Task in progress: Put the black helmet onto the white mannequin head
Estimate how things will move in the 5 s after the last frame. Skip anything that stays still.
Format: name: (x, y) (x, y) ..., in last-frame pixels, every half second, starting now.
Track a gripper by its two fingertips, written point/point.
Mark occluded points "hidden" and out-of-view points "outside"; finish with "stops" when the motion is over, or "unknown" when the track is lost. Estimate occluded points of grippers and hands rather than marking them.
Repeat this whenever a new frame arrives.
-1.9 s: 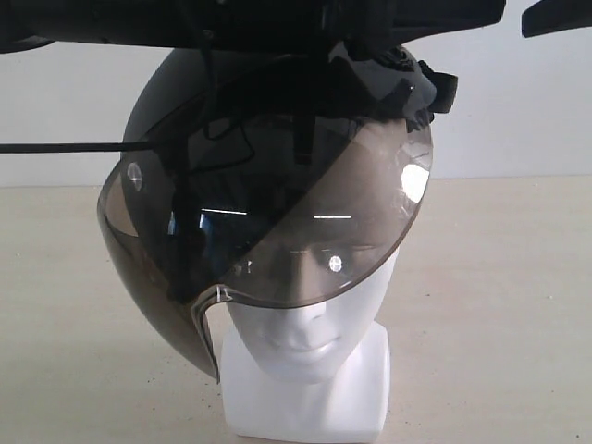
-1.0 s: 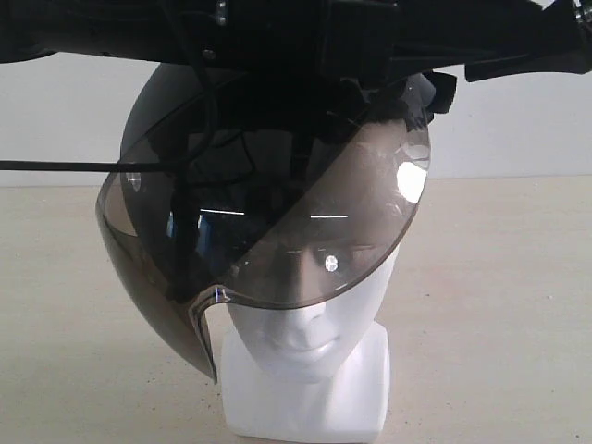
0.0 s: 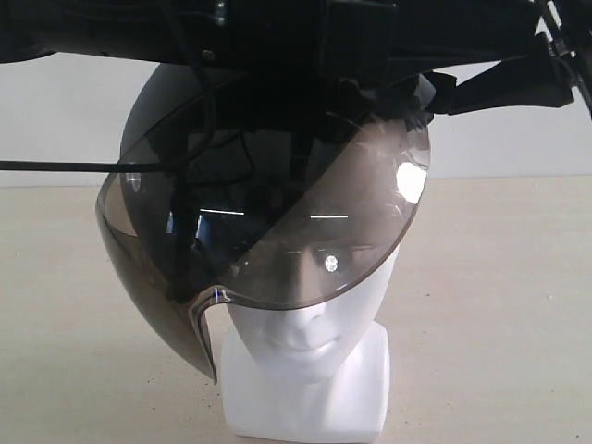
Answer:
black helmet with tinted visor: (266, 189) (266, 189) (266, 189) (266, 186) (268, 183) (270, 181) (280, 182) (292, 182) (299, 182) (304, 181) (304, 181)
left gripper: (533, 46)/(540, 15) (531, 46)/(539, 15) (532, 46)/(540, 15) (521, 54)/(526, 25) (455, 34)/(459, 14) (412, 19)/(418, 2) (450, 55)/(461, 27) (544, 122)/(551, 83) (550, 127)/(559, 88) (483, 83)/(499, 53) (392, 33)/(402, 17)
right gripper: (445, 113)/(446, 96) (455, 119)/(455, 102) (439, 125)/(437, 108) (435, 129)/(431, 113) (441, 134)/(437, 117) (445, 137)/(441, 120) (457, 173)/(453, 155) (466, 224)/(463, 207) (469, 245)/(466, 230) (471, 249)/(469, 234) (471, 250)/(469, 234)

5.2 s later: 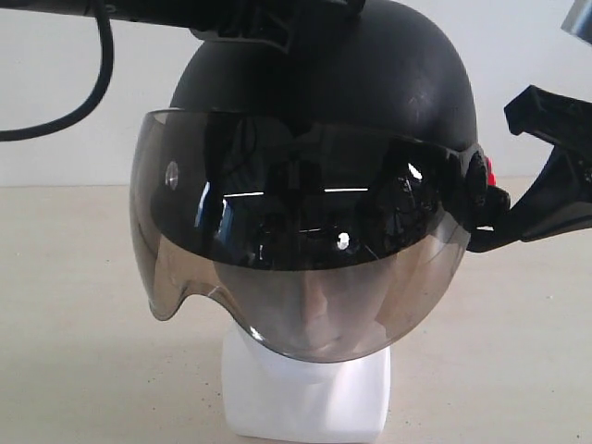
black helmet with tinted visor: (304, 181) (297, 182) (292, 181) (292, 180) (292, 180) (292, 180) (292, 180) (296, 179) (309, 174) (318, 167) (314, 167)
left gripper: (356, 13)/(364, 2) (357, 15)/(364, 3) (333, 21)/(342, 4) (238, 27)/(246, 5) (87, 25)/(93, 5) (118, 70)/(124, 50) (147, 87)/(151, 67) (165, 110)/(168, 91) (170, 122)/(174, 101) (159, 133)/(164, 108) (129, 102)/(135, 75)
right gripper: (471, 250)/(469, 234) (484, 215)/(480, 199) (535, 132)/(529, 112) (562, 109)/(557, 85) (563, 98)/(565, 68) (527, 125)/(530, 98) (497, 140)/(500, 114) (481, 143)/(482, 118) (464, 130)/(463, 108) (456, 117)/(454, 96) (467, 100)/(466, 78)

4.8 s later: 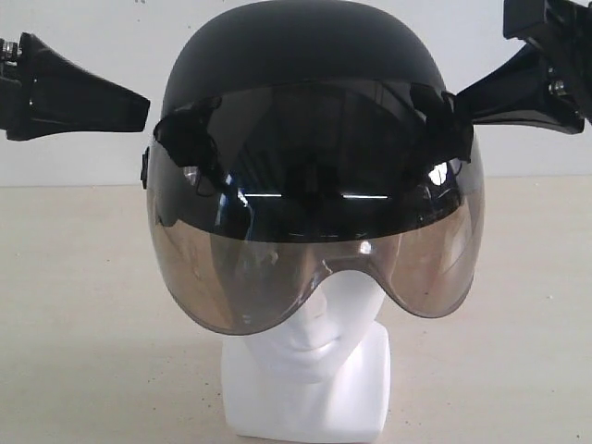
black helmet with tinted visor: (314, 167) (314, 167) (314, 167) (314, 167) (314, 167) (314, 167) (314, 167) (314, 170) (312, 178) stops
left gripper: (143, 129)/(149, 103) (116, 75)/(120, 48) outside outside outside (268, 3)/(268, 0) (268, 3)/(268, 0) (268, 4)/(268, 0) (268, 4)/(268, 0) (268, 4)/(268, 0) outside
right gripper: (455, 119)/(453, 98) (479, 81)/(479, 58) outside (292, 23)/(282, 14) outside (303, 9)/(294, 5) (296, 33)/(285, 24) (285, 78)/(273, 68) (275, 149)/(259, 141) (273, 166)/(255, 158) outside

